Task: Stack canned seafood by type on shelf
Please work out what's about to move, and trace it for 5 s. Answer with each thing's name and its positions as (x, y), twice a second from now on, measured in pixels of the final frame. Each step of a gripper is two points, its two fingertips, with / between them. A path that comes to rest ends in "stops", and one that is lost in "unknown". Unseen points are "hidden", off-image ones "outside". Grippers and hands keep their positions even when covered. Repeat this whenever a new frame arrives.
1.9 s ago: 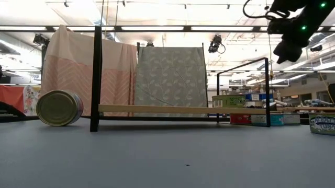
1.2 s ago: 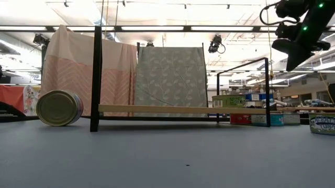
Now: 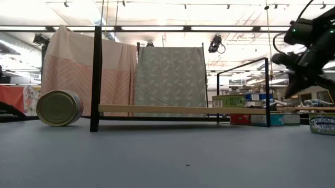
green and white tuna can: (289, 119) (289, 119) (291, 116) (292, 112) stops
robot's right gripper: (284, 97)/(284, 97) (288, 109)/(288, 109) (300, 124)/(300, 124) (298, 123)/(299, 123) (255, 49)/(255, 49) (269, 32)/(269, 39) (292, 64)/(285, 71) (300, 75)/(291, 76) (278, 76)/(274, 76) (289, 84)/(281, 85) (302, 103)/(292, 103)

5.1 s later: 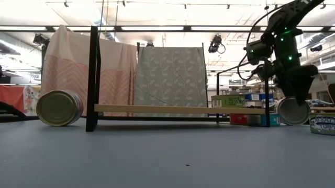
green and white tuna can: (292, 111) (296, 111) (299, 105) (270, 64) (250, 12) (225, 19) (201, 25) (183, 39) (186, 63) (195, 77) (192, 89)
robot's right gripper: (302, 105)/(292, 104) (306, 107)/(300, 106) (313, 103)/(308, 103) (275, 59)/(276, 60) (254, 3)/(258, 10) outside/(216, 1) (191, 9)/(199, 16) (177, 39)/(185, 46) (183, 57)/(191, 63) (188, 78)/(196, 85) (188, 87)/(198, 94)

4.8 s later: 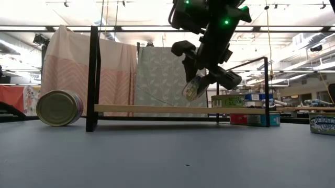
green and white tuna can: (196, 87) (186, 93) (179, 96) (175, 101) stops
robot's left gripper: outside outside outside outside outside outside outside outside outside (138, 40)/(143, 30) (140, 80)/(143, 74)
robot's right gripper: (189, 85)/(197, 91) (185, 86)/(195, 94) (181, 84)/(193, 92) (173, 82)/(193, 96) (133, 46)/(140, 55) (143, 63)/(143, 63) (147, 12)/(147, 12) (189, 34)/(189, 34) (212, 13)/(212, 13) outside outside

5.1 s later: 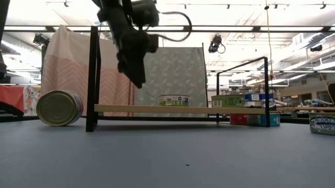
green and white tuna can: (174, 101) (176, 101) (183, 102) (187, 102) (187, 102) (187, 102) (187, 102) (190, 102) (196, 103) (199, 103) (203, 103)
robot's left gripper: (140, 87)/(143, 82) (148, 105)/(152, 102) (166, 97)/(173, 95) (175, 95)/(179, 94) (167, 84)/(169, 84) (164, 84)/(164, 84) (162, 91)/(162, 91) (171, 100)/(171, 100) (183, 96)/(183, 96) (190, 99)/(190, 99) (192, 98)/(192, 98)

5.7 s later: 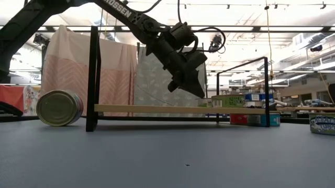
robot's left gripper: (204, 96)/(204, 96) (211, 54)/(211, 54) (136, 17)/(136, 15) (72, 38)/(61, 24) (52, 71)/(32, 55) (76, 40)/(70, 24) (49, 33)/(50, 15) (76, 63)/(74, 42) (75, 60)/(73, 36) (68, 61)/(59, 49) (62, 80)/(55, 73)

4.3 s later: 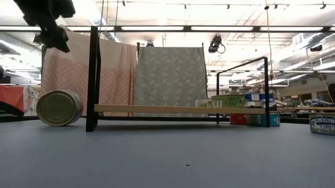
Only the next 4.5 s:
large gold-lidded can: (60, 108) (60, 108) (60, 108) (60, 108) (60, 108) (64, 94) (70, 70) (77, 47) (112, 30) (145, 52)
robot's left gripper: (68, 53)/(60, 35) (66, 72)/(57, 65) (59, 87)/(51, 78) (56, 98)/(51, 91) (59, 103)/(56, 98) (55, 104)/(54, 101) (52, 99)/(51, 94) (65, 55)/(65, 48) (110, 18)/(113, 9) (143, 48)/(145, 45)

